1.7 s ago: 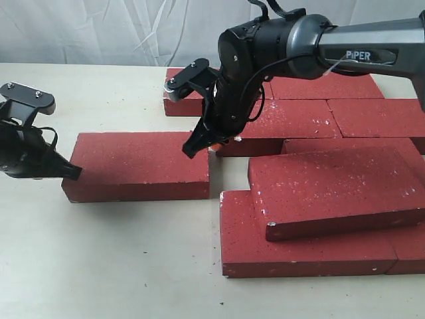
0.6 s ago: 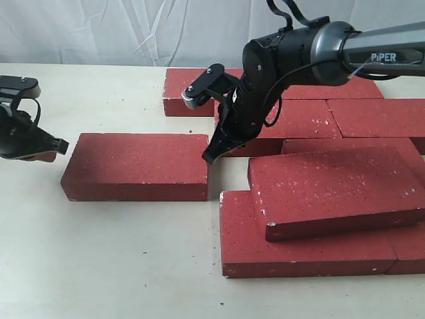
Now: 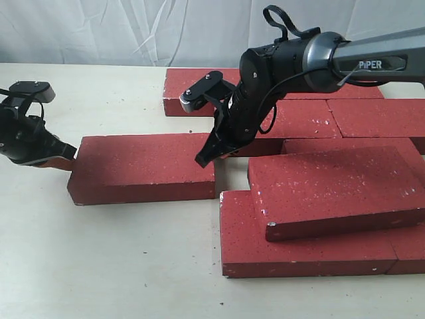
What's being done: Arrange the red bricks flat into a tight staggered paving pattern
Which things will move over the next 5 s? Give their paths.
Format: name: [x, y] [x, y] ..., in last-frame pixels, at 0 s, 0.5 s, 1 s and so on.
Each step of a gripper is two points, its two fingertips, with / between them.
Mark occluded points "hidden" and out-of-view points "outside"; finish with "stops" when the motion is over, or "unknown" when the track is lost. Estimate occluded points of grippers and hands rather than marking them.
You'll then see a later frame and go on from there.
red brick: [144, 168] [146, 171] [148, 173] [150, 175] [150, 174] [150, 173] stops
robot's left gripper: [75, 167]/[76, 167] [75, 168]/[75, 168] [78, 173]/[78, 173] [80, 177]/[80, 177] [82, 171]/[82, 171] [80, 172]/[80, 172] [78, 171]/[78, 171] [79, 170]/[79, 170] [83, 175]/[83, 175] [83, 167]/[83, 167] [77, 163]/[77, 163]
robot's right gripper: [220, 154]/[220, 154] [215, 163]/[215, 163] [221, 163]/[221, 163] [228, 163]/[228, 163] [240, 147]/[240, 147] [215, 133]/[215, 133] [201, 112]/[201, 112] [207, 122]/[207, 122] [211, 131]/[211, 131] [208, 131]/[208, 131] [202, 122]/[202, 122]

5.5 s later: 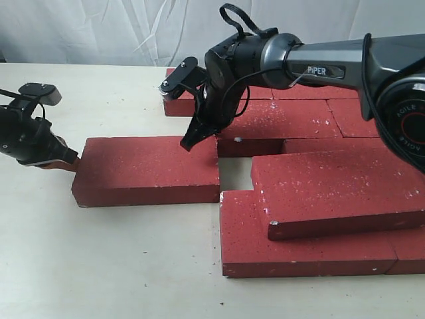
red brick: [148, 170] [147, 171] [148, 172] [148, 173] [147, 173] [146, 177] [147, 176] [148, 177] [150, 177] [160, 176] [175, 175]
robot's left gripper: [82, 167]/[82, 167] [82, 168]/[82, 168] [82, 168]/[83, 168] [82, 169]/[83, 169] [80, 168]/[81, 168] [78, 174]/[78, 174] [81, 172]/[81, 172] [81, 173]/[81, 173] [82, 172]/[82, 172] [88, 169]/[88, 169] [108, 175]/[108, 175]
robot's right gripper: [209, 132]/[209, 132] [210, 133]/[210, 133] [204, 130]/[204, 130] [207, 136]/[207, 136] [204, 138]/[204, 138] [202, 137]/[202, 137] [218, 136]/[218, 136] [184, 210]/[184, 210] [196, 217]/[196, 217] [194, 204]/[194, 204] [207, 162]/[207, 162]

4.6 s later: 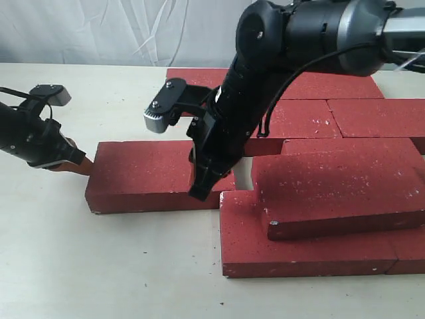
red brick: [162, 175] [178, 174] [194, 173] [209, 171] [221, 170] [218, 171] stops
robot's left gripper: [94, 172]/[94, 172] [111, 174]/[112, 174] [127, 170]/[127, 170] [151, 172]/[151, 172] [162, 171]/[163, 171] [150, 171]/[150, 172] [148, 182]/[148, 182] [159, 184]/[159, 184] [138, 181]/[138, 181] [128, 163]/[128, 163] [210, 166]/[210, 166]
robot's right gripper: [193, 188]/[193, 188] [208, 160]/[208, 160] [222, 153]/[222, 153] [243, 143]/[243, 143] [243, 142]/[243, 142] [243, 142]/[243, 142] [242, 141]/[242, 141] [242, 141]/[242, 141] [242, 141]/[242, 141] [242, 101]/[242, 101] [402, 87]/[402, 87]

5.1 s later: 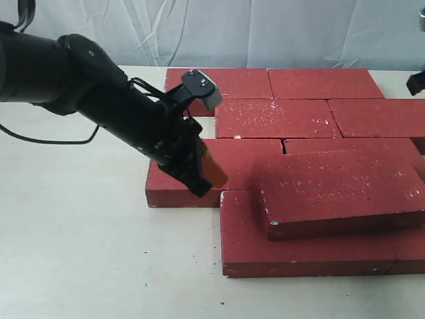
red brick with white speckles: [343, 191] [343, 191] [324, 167] [306, 143] [240, 102] [171, 79] [128, 85] [114, 104] [112, 115] [95, 127] [97, 128]
robot's left gripper: [223, 181]/[223, 181] [251, 218]/[251, 218] [265, 223]/[265, 223] [241, 201]/[241, 202] [174, 152]/[174, 152] [116, 120]/[116, 120] [65, 91]/[66, 91] [44, 117]/[44, 117] [31, 131]/[31, 131] [19, 123]/[19, 123] [30, 133]/[31, 133]
robot's right gripper: outside outside [412, 183]/[412, 183] [384, 124]/[384, 124] [303, 74]/[303, 74] [228, 55]/[228, 55] [190, 109]/[190, 109] [170, 115]/[170, 115] [185, 117]/[185, 117] [169, 119]/[169, 119] [168, 120]/[168, 120]

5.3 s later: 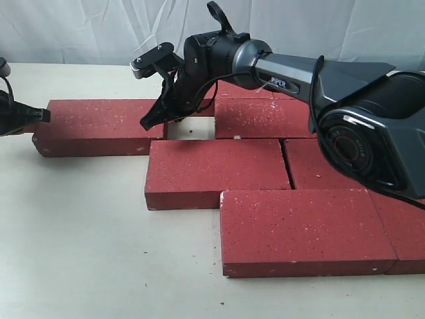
red brick with white speckles: [102, 128] [112, 129] [130, 128] [145, 128] [155, 128] stops
robot's left gripper: [43, 128]/[43, 128] [52, 128]/[52, 128] [70, 128]/[70, 128] [87, 126]/[87, 126] [96, 127]/[96, 127] [83, 122]/[83, 122] [82, 91]/[82, 91] [101, 50]/[101, 51] outside outside outside
robot's right gripper: [165, 120]/[165, 120] [178, 119]/[178, 119] [201, 81]/[201, 81] [256, 81]/[256, 81] [289, 115]/[289, 115] [286, 112]/[286, 112] [278, 109]/[278, 109] [273, 84]/[273, 84] [410, 85]/[410, 85] outside outside

